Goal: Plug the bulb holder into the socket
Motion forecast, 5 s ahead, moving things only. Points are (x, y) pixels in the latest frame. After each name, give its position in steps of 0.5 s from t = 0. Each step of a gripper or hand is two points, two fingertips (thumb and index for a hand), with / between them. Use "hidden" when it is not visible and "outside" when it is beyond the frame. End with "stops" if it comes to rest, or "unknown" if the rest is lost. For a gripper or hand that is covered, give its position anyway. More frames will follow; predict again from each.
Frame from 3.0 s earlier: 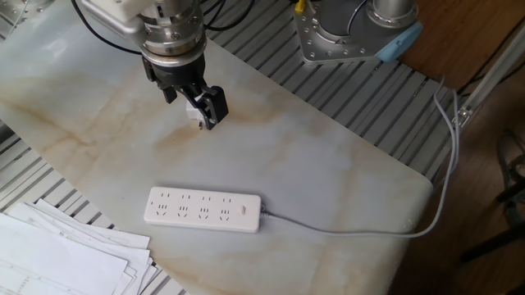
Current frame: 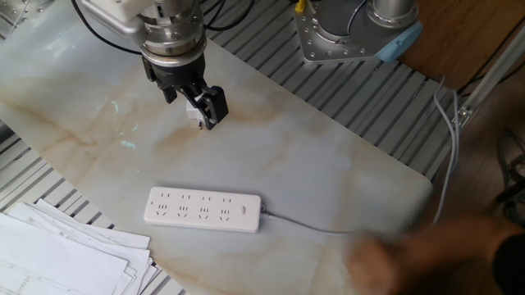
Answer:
hand on the right: (354, 275)/(348, 258) (267, 244)/(262, 229) (261, 293)/(251, 293) stops
gripper: (211, 123)/(174, 99) (195, 115)/(194, 115) (201, 113)/(201, 113) (203, 114)/(203, 113) (207, 115)/(206, 114) (209, 119)/(208, 118) (209, 125)/(208, 125) (203, 124)/(202, 124) (199, 118)/(198, 118) (197, 116)/(197, 116) (204, 108)/(204, 108)

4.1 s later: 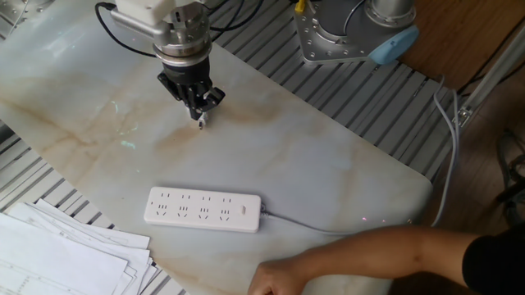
white bulb holder: (197, 112) (197, 112) (197, 112) (197, 112) (197, 112) (199, 108) (201, 105) (212, 112) (237, 137) (235, 141) (235, 151)
hand on the right: (261, 293)/(250, 293) (261, 293)/(250, 293) (261, 293)/(250, 293) (261, 293)/(250, 293) (258, 283)/(248, 282) (242, 223)/(239, 218) (225, 164)/(229, 154) (227, 132)/(231, 120) (254, 141)/(250, 129) (245, 138)/(245, 130) (249, 151)/(246, 138)
gripper: (198, 117)/(197, 117) (198, 115)/(198, 115) (208, 109)/(208, 109) (202, 109)/(202, 109) (204, 100)/(199, 97) (211, 99)/(194, 92) (215, 100)/(195, 92) (215, 100)/(194, 93) (217, 101)/(196, 94) (225, 109)/(203, 102) (227, 115)/(205, 108)

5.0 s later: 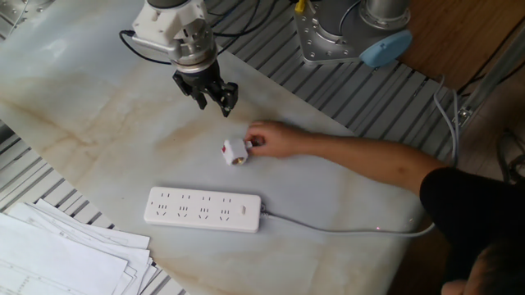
white bulb holder: (235, 151) (236, 143) (241, 140) (234, 132) stops
white power strip: (203, 209) (203, 209) (203, 209) (203, 209) (203, 209) (203, 209) (217, 226) (272, 265) (285, 251) (286, 255) (286, 255)
hand on the right: (249, 151)/(246, 138) (251, 147)/(248, 135) (253, 151)/(251, 136) (241, 139)/(245, 128) (240, 138)/(245, 124) (264, 205)/(250, 175) (266, 251)/(259, 209) (333, 278)/(310, 233) (341, 260)/(317, 228) (344, 262)/(322, 230) (343, 257)/(322, 229)
hand on the left: outside outside outside outside outside outside outside (282, 273)/(271, 289) (291, 260)/(278, 273) (293, 263)/(280, 277) (294, 264)/(280, 278)
gripper: (227, 115)/(205, 108) (232, 121)/(211, 114) (239, 122)/(218, 115) (245, 121)/(223, 114) (245, 121)/(223, 115) (242, 122)/(220, 116) (240, 125)/(218, 118) (240, 127)/(218, 120) (239, 129)/(218, 121) (238, 128)/(218, 120) (241, 124)/(220, 116)

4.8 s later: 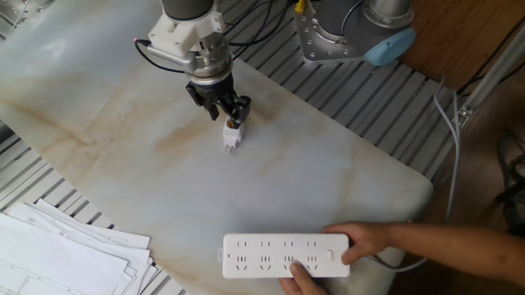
white power strip: (286, 256) (286, 254) (287, 232) (282, 211) (279, 206) stops
hand on the right: (343, 261)/(322, 230) (342, 251)/(322, 226) (329, 202)/(320, 187) (314, 170)/(299, 164) (307, 166)/(286, 163) (306, 169)/(286, 166) (307, 169)/(287, 166) (307, 170)/(287, 166) (311, 173)/(287, 164) (316, 176)/(287, 163) (321, 180)/(287, 161)
hand on the left: (294, 264)/(281, 278) (295, 265)/(280, 277) (286, 264)/(251, 263) (277, 258)/(245, 251) (273, 255)/(246, 249) (271, 256)/(239, 250) stops
gripper: (238, 126)/(217, 118) (246, 120)/(226, 112) (250, 123)/(229, 114) (248, 126)/(228, 117) (247, 127)/(226, 118) (246, 128)/(226, 119) (246, 129)/(226, 120) stops

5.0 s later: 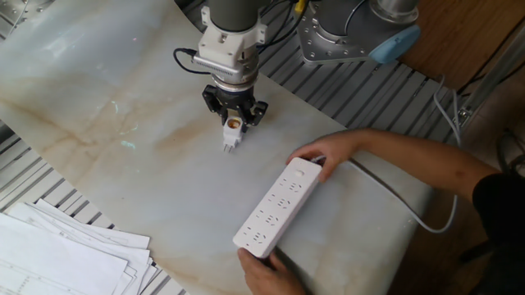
white bulb holder: (233, 133) (232, 132) (231, 131) (228, 129) (229, 134) (233, 139) (238, 144) (246, 152) (244, 156) (245, 160) (249, 165)
white power strip: (278, 207) (277, 208) (275, 207) (271, 204) (271, 204) (271, 197) (272, 193) stops
hand on the right: (321, 180)/(287, 161) (321, 182)/(287, 161) (315, 176)/(288, 157) (304, 164)/(290, 151) (308, 166)/(292, 152) (307, 156)/(295, 145) (306, 149)/(297, 141) stops
hand on the left: (272, 253)/(240, 250) (272, 254)/(240, 251) (272, 252)/(242, 252) (272, 248)/(245, 253) (272, 248)/(244, 253) (265, 239)/(244, 247) (260, 235)/(245, 243) (258, 238)/(245, 243) stops
gripper: (246, 130)/(227, 123) (235, 128)/(235, 127) (234, 126)/(234, 126) (231, 123)/(230, 123) (228, 127)/(228, 127) (231, 133)/(230, 134) (234, 136)/(233, 137) (241, 145)/(240, 146) (239, 150)/(238, 151) (240, 153)/(240, 153) (243, 157)/(243, 158)

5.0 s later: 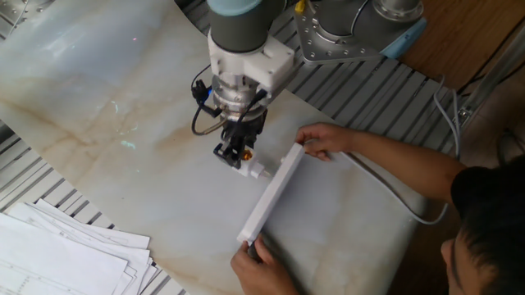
white bulb holder: (249, 165) (243, 183) (241, 186) (238, 192) (237, 195) (238, 195) (239, 194) stops
hand on the right: (306, 149)/(297, 141) (302, 148)/(294, 141) (295, 143)/(288, 138) (294, 142)/(286, 137) (294, 142)/(286, 137) (294, 142)/(286, 137) (294, 142)/(286, 137) stops
hand on the left: (258, 238)/(245, 243) (262, 240)/(249, 246) (267, 236)/(255, 247) stops
gripper: (243, 156)/(243, 157) (239, 174)/(239, 174) (235, 178)/(235, 179) (234, 185)/(234, 186) (232, 189)/(231, 189) (231, 188)/(231, 189) (234, 187)/(234, 188) (237, 187)/(237, 188) (239, 189)/(239, 189) (240, 191)/(240, 191) (244, 192)/(243, 193)

